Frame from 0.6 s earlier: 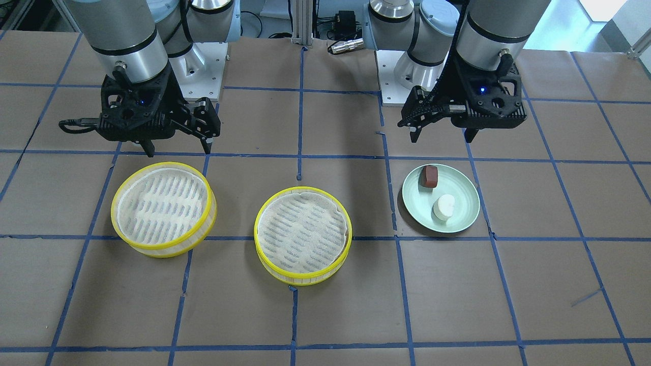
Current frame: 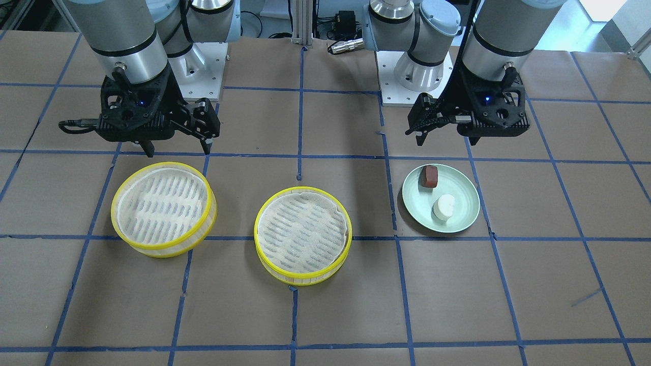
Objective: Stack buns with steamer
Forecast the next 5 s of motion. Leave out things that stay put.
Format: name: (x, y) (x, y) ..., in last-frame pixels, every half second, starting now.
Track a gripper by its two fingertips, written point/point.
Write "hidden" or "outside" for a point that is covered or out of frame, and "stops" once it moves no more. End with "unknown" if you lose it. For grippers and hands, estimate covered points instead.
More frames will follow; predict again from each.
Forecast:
yellow-rimmed steamer tray: (164, 208) (164, 208) (164, 208) (164, 208) (164, 208) (164, 208) (164, 211) (164, 215) (165, 217) (174, 210) (226, 207)
white bun: (444, 207) (444, 207) (444, 207) (444, 207) (441, 210) (432, 217) (398, 223) (346, 228) (309, 232) (311, 232) hidden
robot's left gripper: (468, 142)/(420, 143) (473, 149)/(428, 145) (477, 177)/(438, 176) (466, 193)/(433, 193) (449, 197)/(437, 197) (441, 205)/(439, 205) (378, 219)/(377, 220) (317, 227)/(313, 230) (330, 220)/(308, 235) (422, 211)/(389, 217) (443, 183)/(411, 184)
robot's right gripper: (206, 153)/(155, 155) (204, 153)/(153, 156) (198, 155)/(147, 158) (171, 164)/(121, 169) (128, 194)/(83, 201) (138, 219)/(98, 227) (135, 224)/(102, 229) (122, 227)/(117, 228) (117, 225)/(113, 225) (120, 214)/(116, 214) (189, 204)/(185, 204)

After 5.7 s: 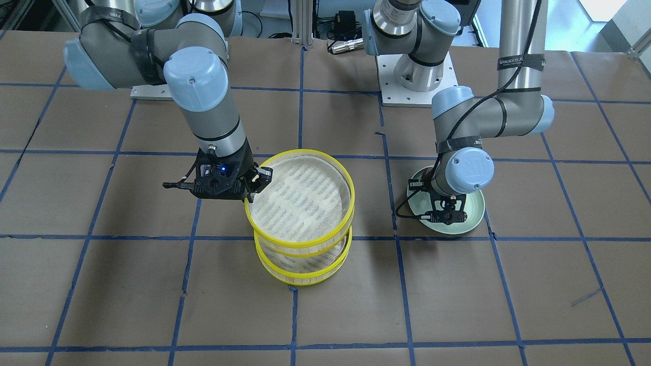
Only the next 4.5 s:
yellow-rimmed steamer tray: (300, 202) (302, 205) (304, 209) (303, 212) (303, 215) stops
brown bun: (429, 176) (413, 189) (396, 203) (365, 208) (333, 210) (306, 212) (295, 231) stops
robot's left gripper: (432, 188)/(423, 188) (424, 202)/(420, 202) (405, 215)/(401, 217) (374, 225)/(372, 228) (322, 210)/(319, 215) (313, 204)/(308, 210) (330, 199)/(313, 221) (396, 222)/(364, 238) (452, 186)/(405, 191) (457, 164)/(408, 166)
robot's right gripper: (249, 199)/(245, 199) (257, 204)/(254, 204) (256, 206)/(252, 206) (254, 210)/(251, 210) (256, 211)/(249, 211) (264, 211)/(231, 209) (224, 213)/(180, 210) (171, 197)/(124, 193) (156, 159)/(101, 156) (172, 156)/(118, 154)

